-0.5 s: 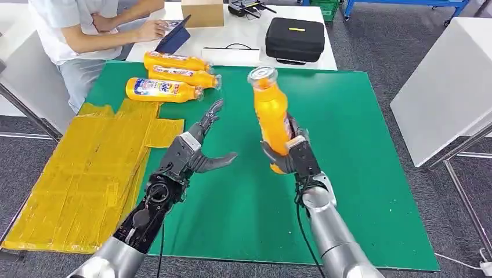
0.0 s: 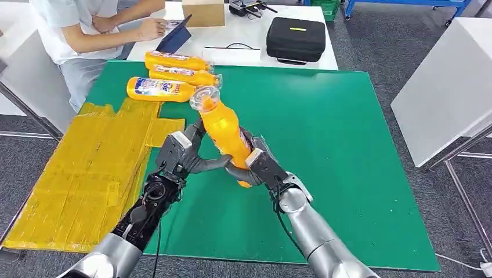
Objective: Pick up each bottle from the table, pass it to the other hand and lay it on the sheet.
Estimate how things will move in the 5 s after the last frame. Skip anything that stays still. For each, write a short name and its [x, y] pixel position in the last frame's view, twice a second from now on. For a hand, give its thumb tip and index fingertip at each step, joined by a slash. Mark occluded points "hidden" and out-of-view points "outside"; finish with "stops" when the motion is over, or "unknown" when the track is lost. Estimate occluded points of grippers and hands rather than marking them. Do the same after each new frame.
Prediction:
orange drink bottle: [227, 138] [222, 139] [218, 140] [213, 141] [214, 142] [212, 148] [213, 156] [215, 157] [217, 158] [218, 158] [221, 156]
left robot hand: [231, 157]/[215, 106] [228, 158]/[213, 111] [224, 158]/[212, 116] [220, 158]/[210, 121] [220, 159]/[211, 121] [221, 155]/[212, 110] [213, 139]/[203, 94] [214, 134]/[213, 118] [221, 137]/[216, 125] [224, 141]/[216, 107] [227, 145]/[218, 98]
right robot hand: [226, 164]/[238, 127] [222, 165]/[233, 128] [218, 167]/[228, 129] [214, 168]/[223, 129] [215, 169]/[224, 130] [213, 174]/[221, 136] [213, 181]/[221, 144] [212, 184]/[226, 149] [214, 184]/[229, 150] [215, 183]/[231, 150] [218, 180]/[234, 147]

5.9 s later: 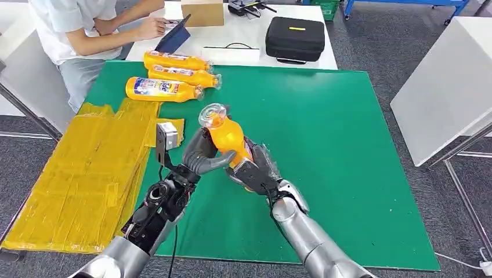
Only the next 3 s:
orange drink bottle: [232, 146] [226, 149] [223, 151] [222, 152] [221, 152] [184, 131] [140, 117]
left robot hand: [234, 152]/[228, 107] [232, 152]/[226, 105] [230, 151]/[229, 113] [230, 151]/[231, 123] [230, 150]/[231, 127] [198, 126]/[191, 108] [166, 120]/[162, 99]
right robot hand: [226, 169]/[244, 137] [220, 174]/[238, 141] [216, 176]/[235, 143] [214, 177]/[234, 144] [214, 178]/[234, 143] [219, 169]/[240, 121] [262, 157]/[291, 105]

